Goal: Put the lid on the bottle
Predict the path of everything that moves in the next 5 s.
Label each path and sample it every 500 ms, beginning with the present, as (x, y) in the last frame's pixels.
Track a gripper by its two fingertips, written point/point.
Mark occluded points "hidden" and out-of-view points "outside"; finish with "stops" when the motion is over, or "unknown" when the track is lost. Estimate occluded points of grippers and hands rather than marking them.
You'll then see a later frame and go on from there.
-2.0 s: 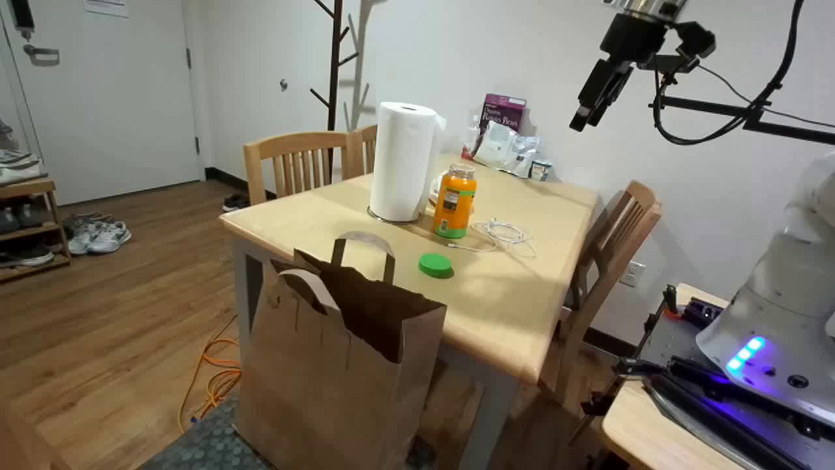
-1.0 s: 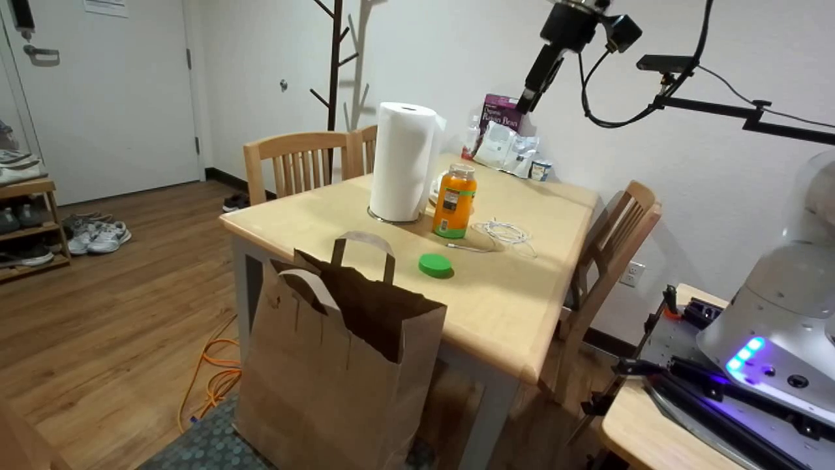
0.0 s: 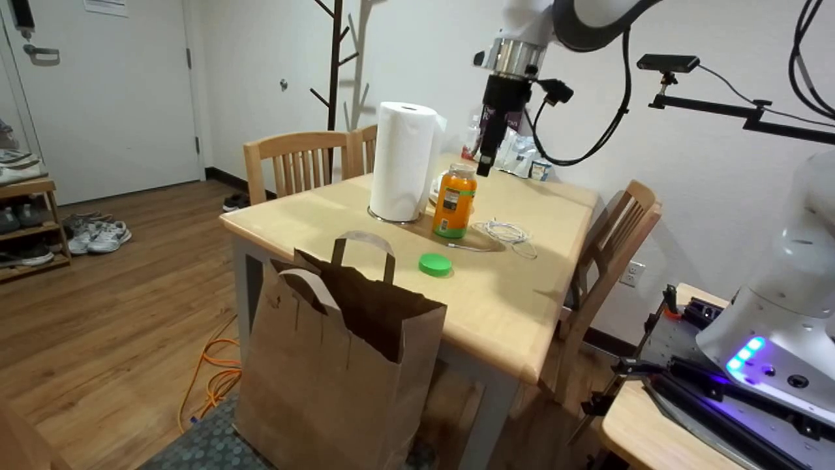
gripper: (488, 166)/(482, 175) (470, 175)/(464, 187) (460, 202)/(446, 218) (439, 216)/(418, 232) (425, 236)/(401, 247) (433, 250)/(408, 260) (451, 257)/(428, 273) stops

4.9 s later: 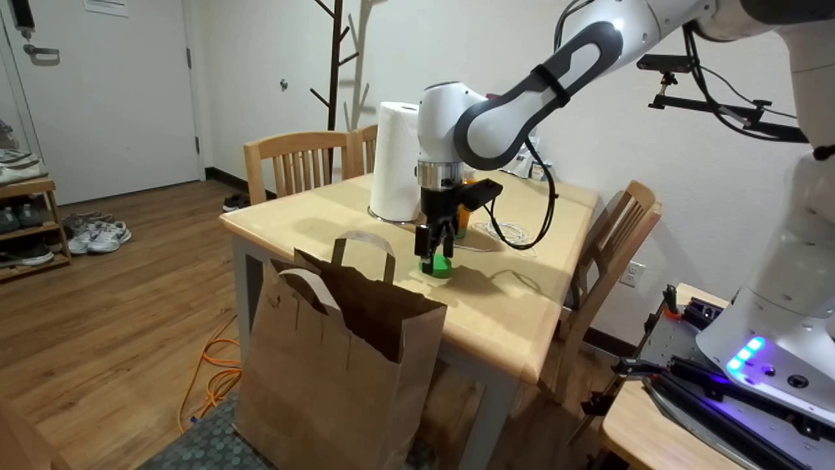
green lid: (436, 265) (436, 265) (436, 265) (435, 265) (434, 264) (434, 260) (435, 242) (441, 208) (453, 169) (470, 161) (477, 163)
gripper: (448, 257)/(429, 273) (449, 255)/(430, 270) (454, 259)/(437, 274) (452, 260)/(436, 276) (451, 260)/(436, 276) (447, 260)/(436, 273) (448, 250)/(437, 262) (455, 204)/(442, 215) (469, 165)/(454, 176) (487, 157)/(471, 166) (493, 163)/(477, 169)

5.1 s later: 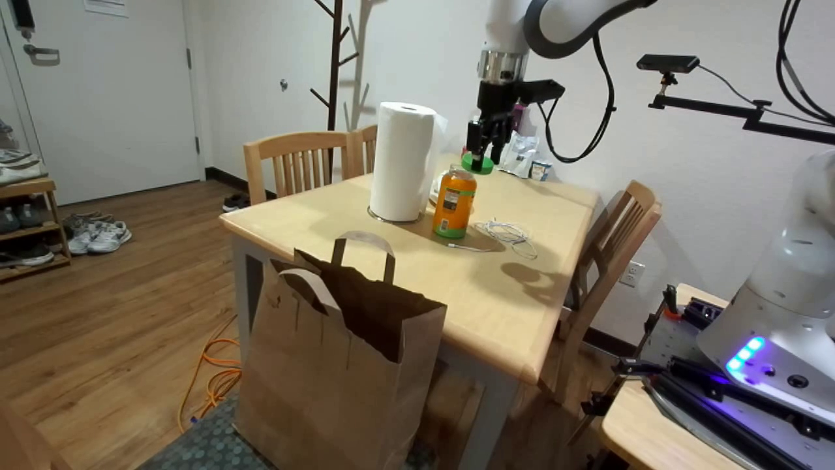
green lid: (478, 163) (472, 151) (476, 160) (480, 179) (474, 161) (477, 151) (466, 157) (460, 155) stops
gripper: (494, 164)/(477, 170) (488, 150)/(474, 155) (490, 163)/(478, 162) (494, 180)/(483, 187) (489, 157)/(477, 164) (491, 148)/(479, 153) (479, 155)/(470, 159) (473, 155)/(464, 160) (470, 152)/(461, 156) (472, 157)/(461, 160) (472, 163)/(461, 165)

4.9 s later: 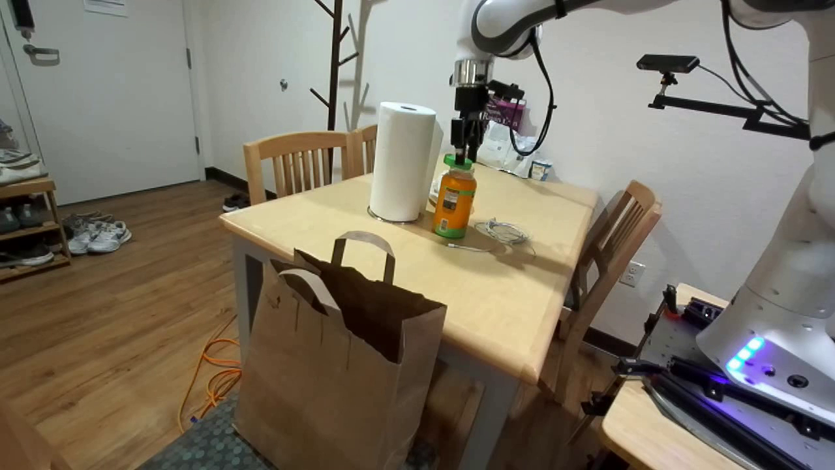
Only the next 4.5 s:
gripper: (472, 163)/(461, 165) (473, 163)/(461, 165) (475, 162)/(461, 165) (476, 162)/(462, 165) (476, 163)/(461, 166) (475, 164)/(460, 166) (479, 169)/(464, 171) (481, 185)/(462, 188) (477, 178)/(457, 181) (475, 136)/(456, 143)

